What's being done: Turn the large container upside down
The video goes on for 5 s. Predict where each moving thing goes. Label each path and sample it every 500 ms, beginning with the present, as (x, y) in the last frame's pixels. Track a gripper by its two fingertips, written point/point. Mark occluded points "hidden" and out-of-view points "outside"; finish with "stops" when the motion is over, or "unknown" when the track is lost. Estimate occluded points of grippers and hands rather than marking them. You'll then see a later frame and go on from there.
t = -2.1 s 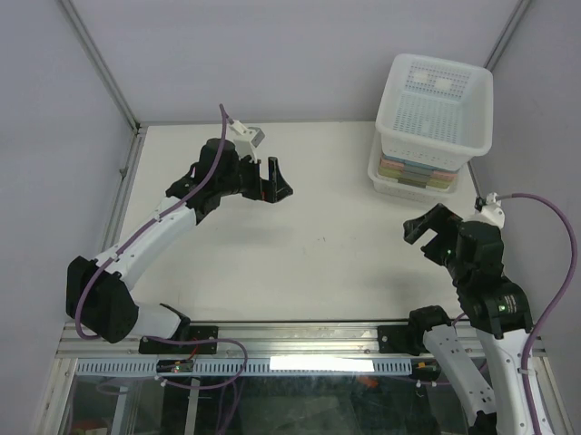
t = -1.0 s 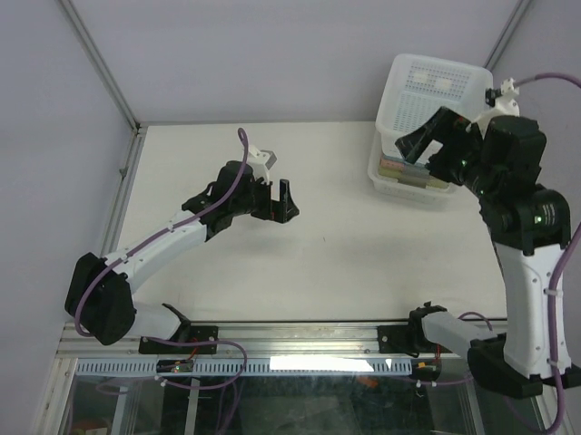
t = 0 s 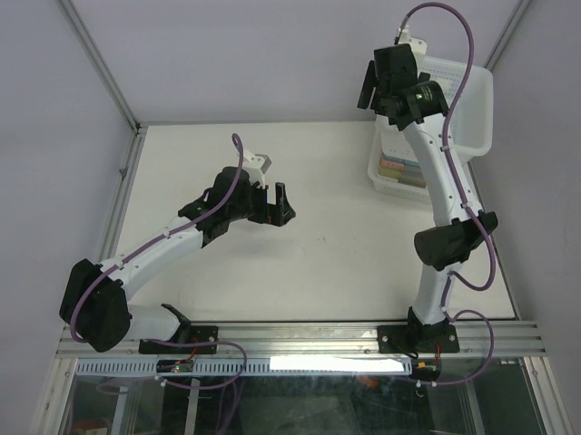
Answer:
large white perforated basket: (434, 109) (434, 109) (434, 109) (434, 109) (434, 109) (434, 109) (435, 106) (427, 94) (408, 80) (341, 89) (261, 139)
large white perforated basket: (431, 121) (431, 121) (431, 121) (431, 121) (431, 121) (432, 121) (433, 123) (432, 131) (434, 137) stops
robot's left gripper: (268, 207)/(294, 213) (268, 207)/(294, 213) (267, 208)/(294, 214) (267, 208)/(294, 214) (267, 209)/(293, 215) (267, 209)/(293, 215) (268, 209)/(294, 216) (270, 207)/(296, 213) (266, 179)/(294, 183) (215, 163)/(243, 153) (156, 203)/(173, 173)
robot's right gripper: (373, 101)/(404, 108) (382, 101)/(399, 104) (385, 102)/(399, 105) (382, 107)/(389, 109) (380, 107)/(392, 109) (383, 105)/(390, 107) (387, 102)/(391, 103) (406, 74)/(410, 76) (428, 52)/(431, 53) (381, 43)/(383, 43) (291, 104)/(292, 105)

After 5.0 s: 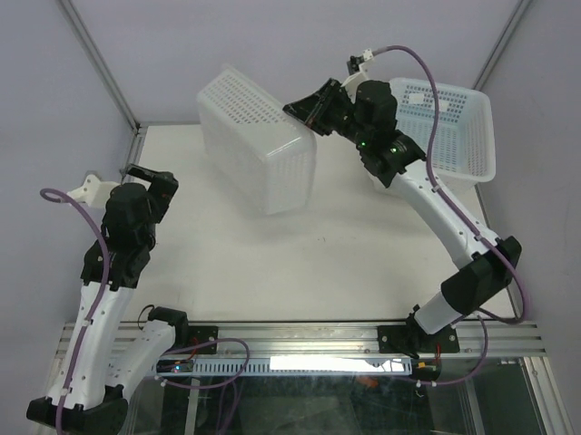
large white perforated basket: (257, 141) (220, 183) (210, 189) (219, 203) (218, 202) (217, 200) (212, 197) (190, 180) (181, 175) stops
robot's left gripper: (152, 204)/(169, 174) (131, 197)/(147, 164) (147, 173)/(173, 148) (177, 168)/(207, 152) (212, 195)/(248, 191) (239, 219)/(259, 216) (225, 213)/(238, 210) (191, 206)/(207, 202) (189, 170)/(215, 162) (204, 165)/(226, 164) (184, 166)/(205, 165)
robot's right gripper: (286, 107)/(287, 108) (231, 155)/(233, 155) (256, 176)/(256, 177) (256, 184)/(271, 195) (293, 247)/(316, 250) (328, 250)/(354, 256) (331, 250)/(357, 255) (334, 248)/(360, 252) (327, 239)/(354, 242) (311, 238)/(337, 242) (311, 240)/(338, 244)

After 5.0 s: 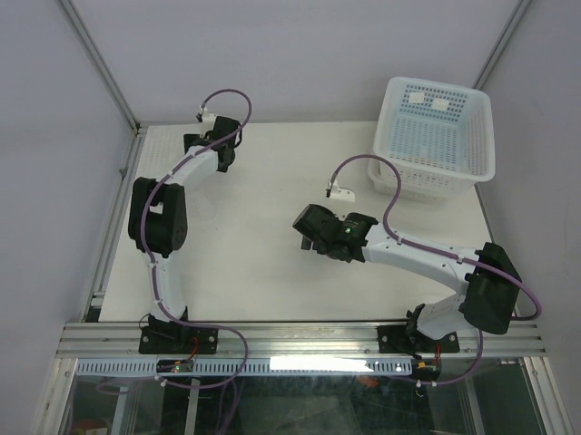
large white perforated basket: (177, 175) (164, 173) (155, 172) stops
large white perforated basket: (434, 137) (434, 137) (434, 137) (434, 137) (435, 135) (438, 132) (423, 123) (382, 103) (327, 114) (267, 176) (272, 182)
robot's left gripper: (185, 166)/(206, 165) (172, 164)/(193, 162) (163, 161)/(184, 160) (162, 160)/(190, 159) (197, 121)/(233, 120) (257, 175)/(287, 176) (264, 202)/(294, 203) (260, 196)/(291, 198) (169, 154)/(201, 136) (151, 156)/(178, 132) (164, 156)/(192, 135)
robot's right gripper: (311, 240)/(338, 244) (313, 239)/(340, 242) (317, 235)/(344, 239) (316, 233)/(343, 237) (323, 165)/(356, 168) (374, 104)/(409, 113) (374, 128)/(385, 129) (392, 93)/(396, 94) (319, 110)/(321, 111) (278, 149)/(279, 151) (302, 160)/(302, 173)

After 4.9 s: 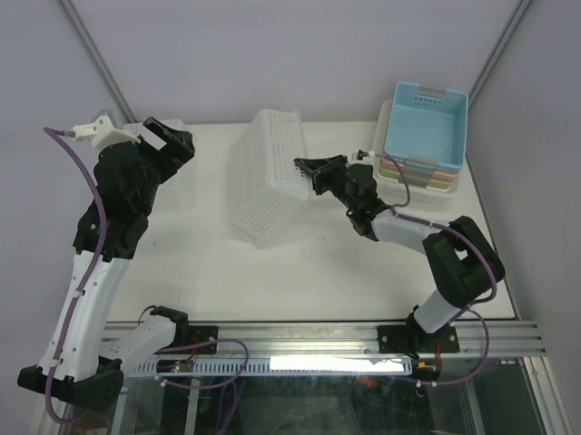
large white perforated basket: (269, 177) (280, 195) (277, 202) (277, 204) (265, 200) (247, 193) (249, 192) (248, 187) (241, 172) (233, 157) (233, 155)
robot's left gripper: (160, 156)/(188, 133) (182, 159)/(211, 141) (199, 164)/(228, 151) (223, 175)/(253, 169) (224, 178)/(255, 173) (233, 193)/(262, 187) (246, 209)/(272, 212) (258, 206)/(268, 208) (254, 186)/(260, 186) (249, 172)/(255, 171) (245, 166)/(266, 162)
robot's right gripper: (296, 160)/(296, 162) (308, 184)/(319, 207) (319, 212)/(342, 229) (320, 231)/(324, 233) (308, 211)/(311, 212) (286, 175)/(289, 176) (331, 215)/(338, 217) (352, 234)/(359, 237) (354, 235)/(362, 238) (360, 235)/(367, 238) (368, 210)/(379, 213)

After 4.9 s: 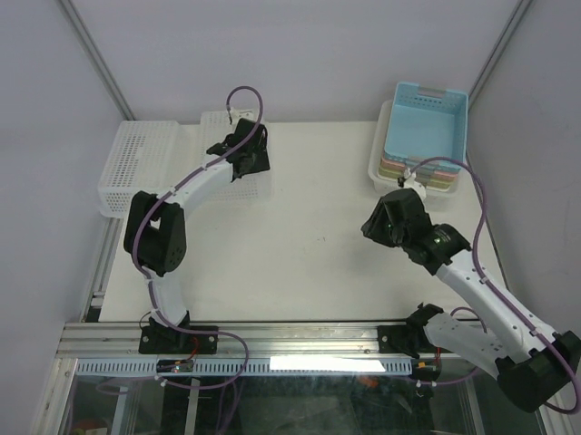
light blue basket: (425, 131) (425, 131) (425, 131) (439, 118) (404, 120) (332, 175) (322, 213) (328, 231) (330, 245) stops
robot's left gripper: (248, 168)/(263, 165) (260, 148)/(290, 148) (280, 199)/(310, 205) (283, 203)/(314, 210) (271, 187)/(303, 190) (218, 148)/(251, 138) (220, 153)/(253, 142) (228, 156)/(260, 147) (238, 158)/(269, 150) (244, 170)/(274, 164) (244, 173)/(274, 169)
robot's right gripper: (364, 227)/(372, 230) (392, 147)/(408, 151) (381, 134)/(393, 137) (398, 135)/(399, 135) (408, 123)/(409, 123) (342, 198)/(342, 198) (333, 225)/(333, 225) (358, 238)/(356, 246) (376, 255)/(386, 278) (374, 211)/(390, 228) (365, 194)/(380, 208)

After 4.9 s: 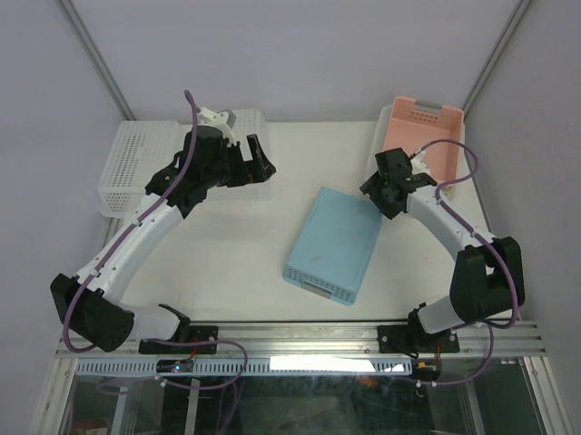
large white perforated basket: (142, 169) (142, 169) (142, 169) (142, 169) (142, 169) (142, 169) (142, 169) (148, 163) (154, 159) stops
light blue basket: (333, 246) (320, 252) (308, 259) (279, 260) (250, 256) (246, 255) (246, 255) (246, 255) (242, 255) (223, 259) (198, 263)
robot's left gripper: (244, 173)/(274, 169) (245, 174)/(275, 170) (244, 175)/(274, 172) (251, 175)/(281, 173) (248, 177)/(278, 175) (175, 182)/(203, 164) (145, 204)/(163, 179) (159, 190)/(176, 167) (168, 181)/(188, 160) (182, 169)/(207, 151) (202, 156)/(228, 142)
robot's right gripper: (366, 194)/(382, 209) (328, 205)/(344, 216) (361, 227)/(371, 235) (323, 260)/(332, 264) (286, 248)/(295, 250) (311, 241)/(320, 246) (309, 245)/(322, 250) (307, 244)/(319, 249) (292, 238)/(304, 243) (254, 236)/(265, 239) (253, 266)/(264, 269)

